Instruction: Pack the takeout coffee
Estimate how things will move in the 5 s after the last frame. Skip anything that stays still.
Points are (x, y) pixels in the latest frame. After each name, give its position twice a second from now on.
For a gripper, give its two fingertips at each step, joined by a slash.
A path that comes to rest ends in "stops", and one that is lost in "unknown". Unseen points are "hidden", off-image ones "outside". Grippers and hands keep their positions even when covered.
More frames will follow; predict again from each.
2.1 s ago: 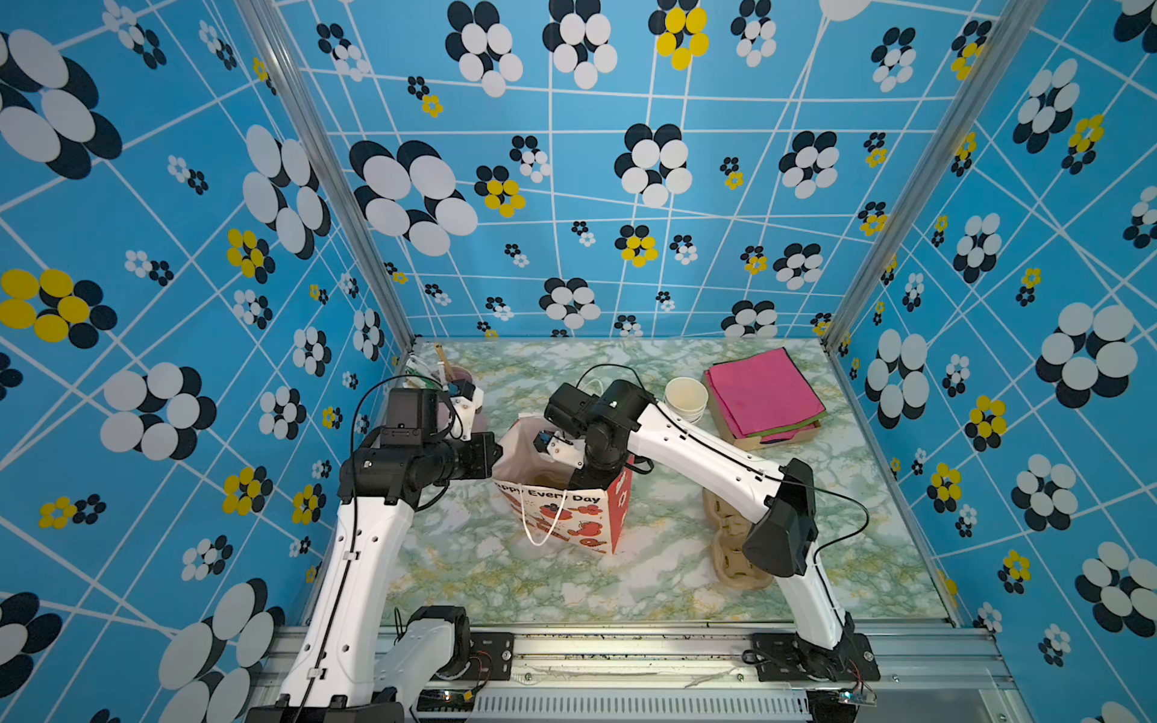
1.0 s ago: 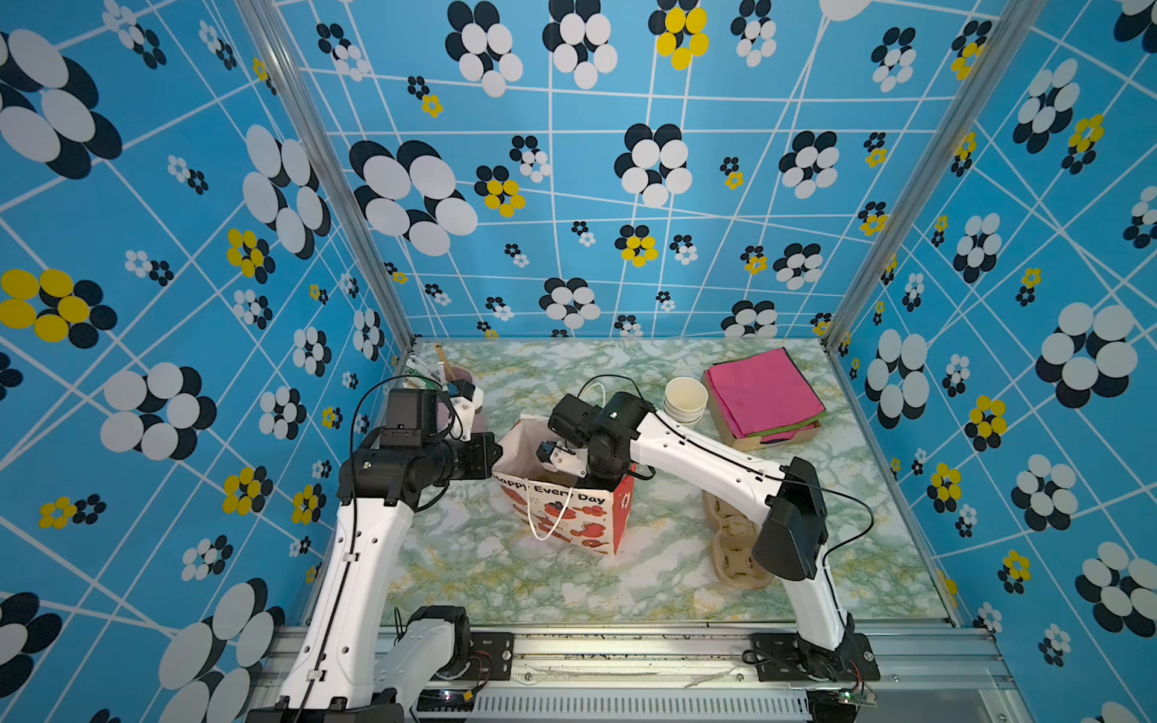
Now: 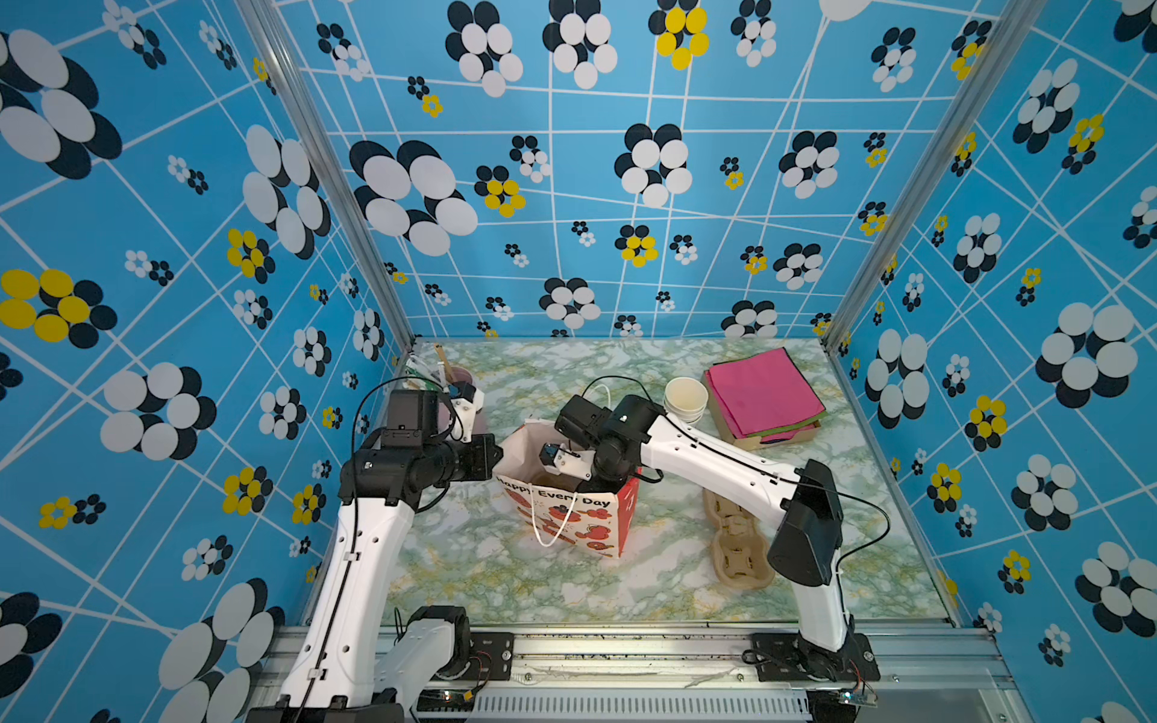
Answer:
robot's left gripper: (502, 451)/(503, 451) (502, 451)/(503, 451) (502, 451)/(503, 451) (502, 451)/(503, 451) (502, 451)/(503, 451) (502, 451)/(503, 451) (505, 452)/(506, 452) (509, 451)/(509, 451) (504, 447)/(512, 447) (480, 420)/(511, 421) (433, 403)/(465, 397)
robot's right gripper: (591, 513)/(602, 482) (592, 510)/(603, 480) (594, 511)/(606, 481) (594, 512)/(607, 482) (594, 511)/(607, 482) (594, 511)/(607, 481) (581, 506)/(600, 464) (573, 496)/(594, 451) (560, 466)/(586, 420) (574, 453)/(604, 405) (618, 447)/(655, 405)

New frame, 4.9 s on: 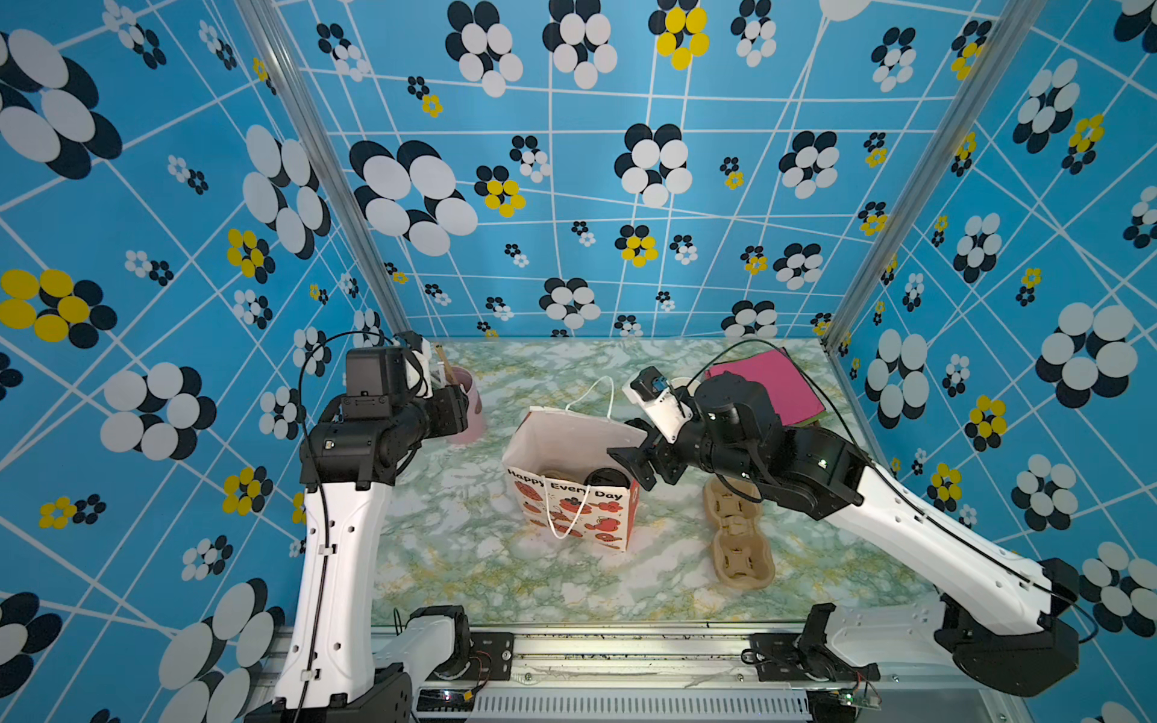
green straw: hidden hidden hidden hidden hidden (432, 369) (439, 344) (477, 355) (507, 394) (513, 437) (534, 446)
robot's left gripper: (435, 404)/(468, 399) (430, 402)/(456, 390) (431, 398)/(447, 388) (436, 391)/(437, 390) (432, 383)/(432, 383) (411, 349)/(411, 349) (404, 335)/(404, 335) (454, 359)/(455, 359) (474, 387)/(474, 387) (488, 427)/(488, 427) (524, 447)/(524, 447)
robot's right gripper: (610, 451)/(646, 406) (652, 435)/(695, 406) (670, 431)/(715, 408) (674, 433)/(719, 411) (676, 434)/(721, 412) (676, 433)/(721, 412) (678, 425)/(724, 407) (682, 422)/(729, 407) stops

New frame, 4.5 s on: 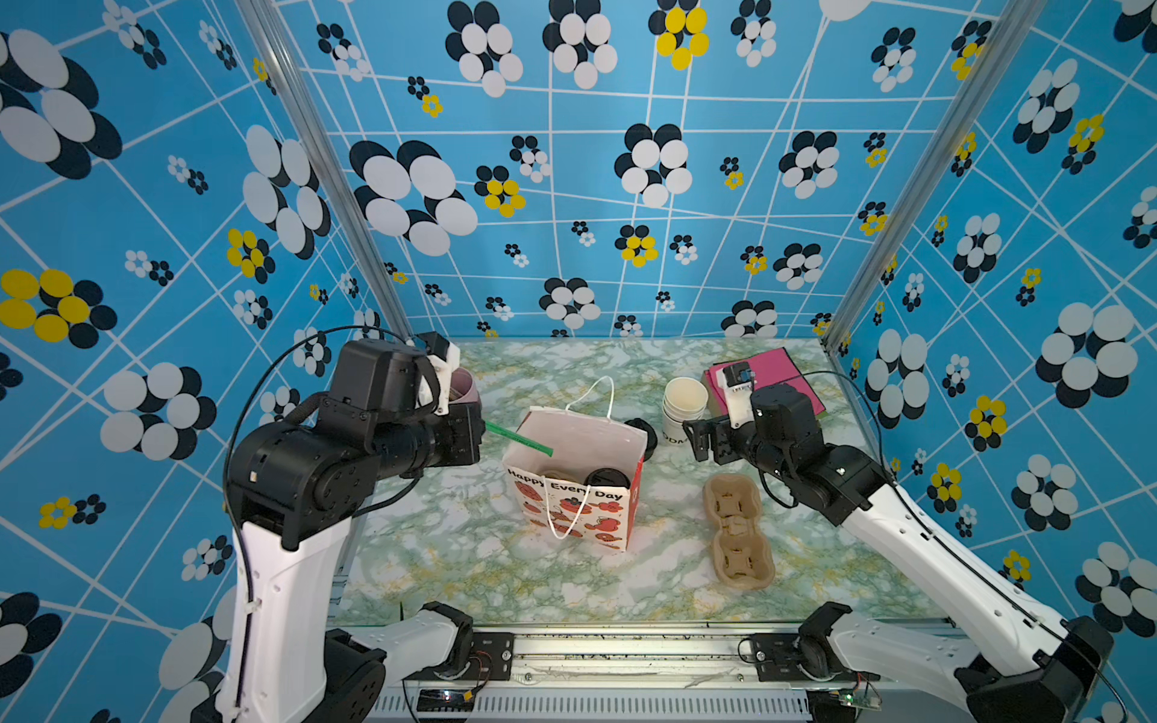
green straw: (513, 437) (534, 446) (554, 455) stops
robot's left gripper: (488, 427)/(488, 427) (524, 447)/(524, 447) (549, 450)/(549, 450) (574, 452)/(574, 452) (557, 434)/(584, 438) (537, 423)/(581, 433) (533, 430)/(580, 444) stops
robot's right gripper: (685, 424)/(731, 412) (686, 428)/(732, 415) (686, 430)/(732, 418) (686, 434)/(733, 421) (694, 431)/(741, 420) (773, 400)/(821, 414) (801, 384)/(832, 404) (814, 390)/(833, 408) (813, 396)/(826, 409) stops

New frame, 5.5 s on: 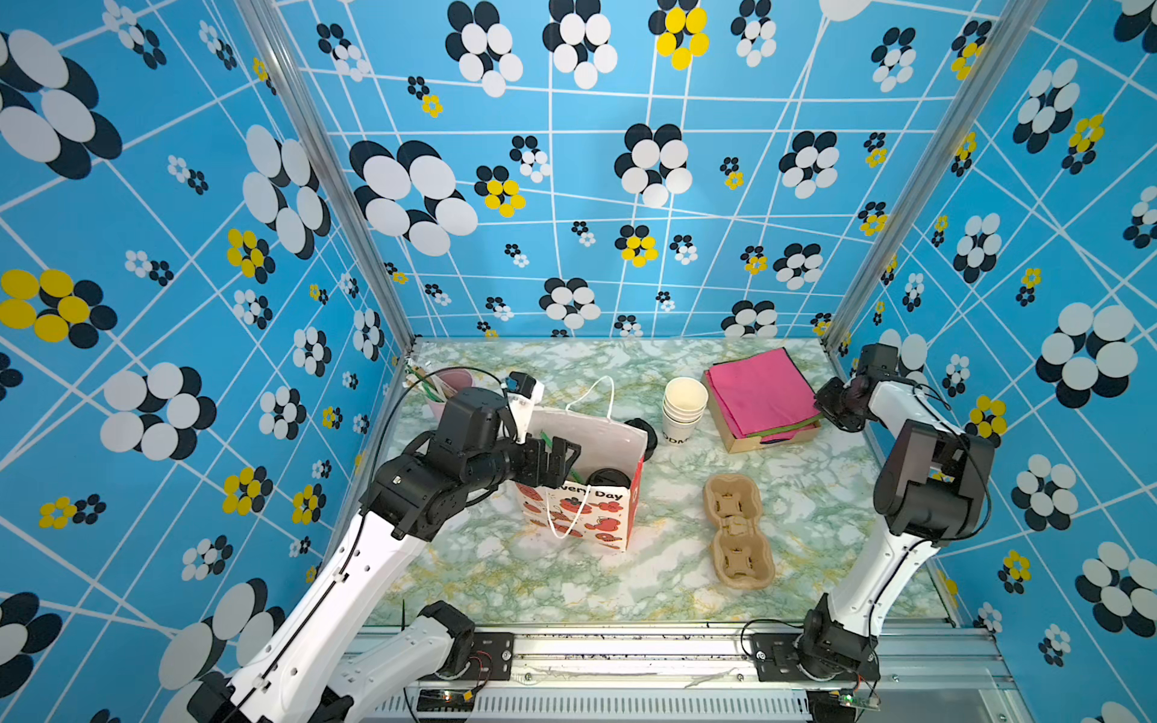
robot's right gripper: (816, 405)/(825, 413) (818, 406)/(823, 412) (821, 403)/(824, 405) (814, 402)/(816, 403) (794, 389)/(797, 389) (799, 394)/(806, 394) (803, 396)/(817, 398) (797, 406)/(815, 415) (777, 414)/(793, 430) stops

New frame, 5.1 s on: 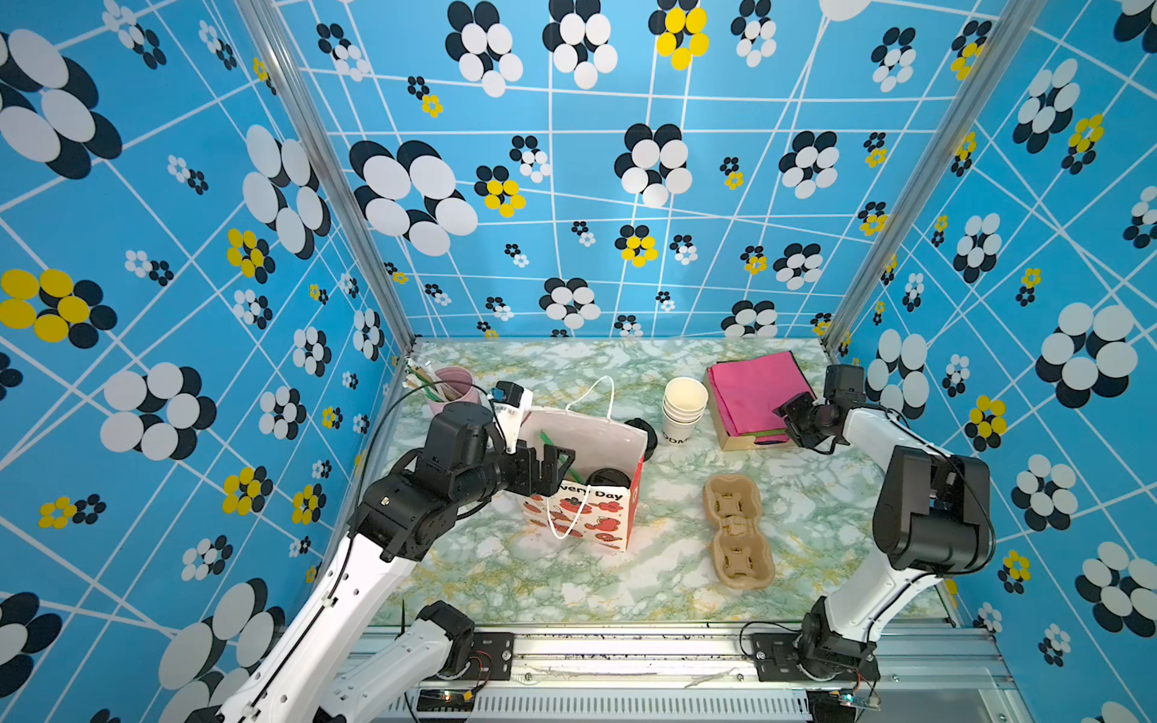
pink napkin: (763, 390) (763, 390) (763, 390) (763, 390) (762, 387) (761, 385) (761, 387) (763, 390) (775, 397) (786, 406) (790, 405)
robot's right gripper: (775, 410)/(786, 429) (773, 413)/(783, 430) (774, 417)/(780, 427) (775, 414)/(780, 423) (777, 406)/(782, 415) (782, 405)/(788, 412) (783, 407)/(790, 415) (789, 408)/(789, 409) (809, 396)/(810, 396) (832, 418)/(833, 418) (823, 397)/(825, 398)

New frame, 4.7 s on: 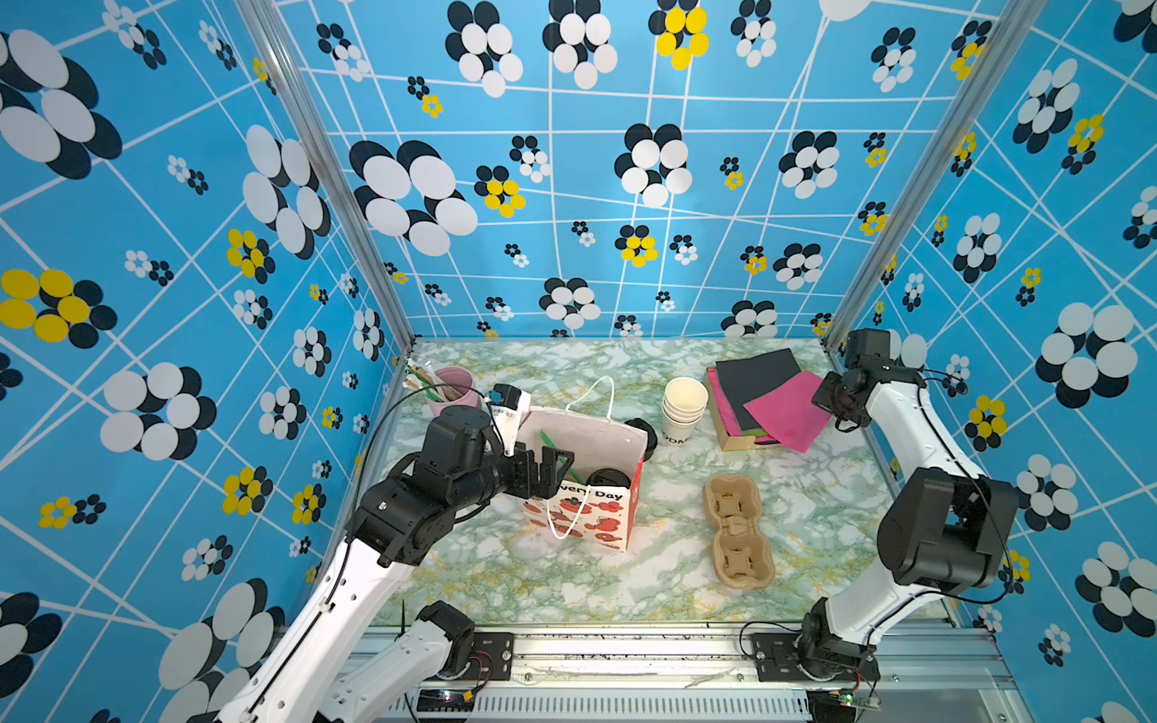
pink napkin: (790, 410) (790, 401) (790, 397) (789, 399) (788, 396) (786, 397) (783, 398) (783, 398) (785, 398) (785, 397) (793, 381)
robot's right gripper: (834, 406)/(835, 406) (817, 385)/(818, 386) (806, 370)/(807, 371) (788, 369)/(801, 379) (802, 349)/(830, 369) (793, 391)/(816, 418) (795, 386)/(812, 412) (795, 388)/(810, 411) (794, 399)/(804, 416) (796, 399)/(800, 406) (800, 394)/(801, 395)

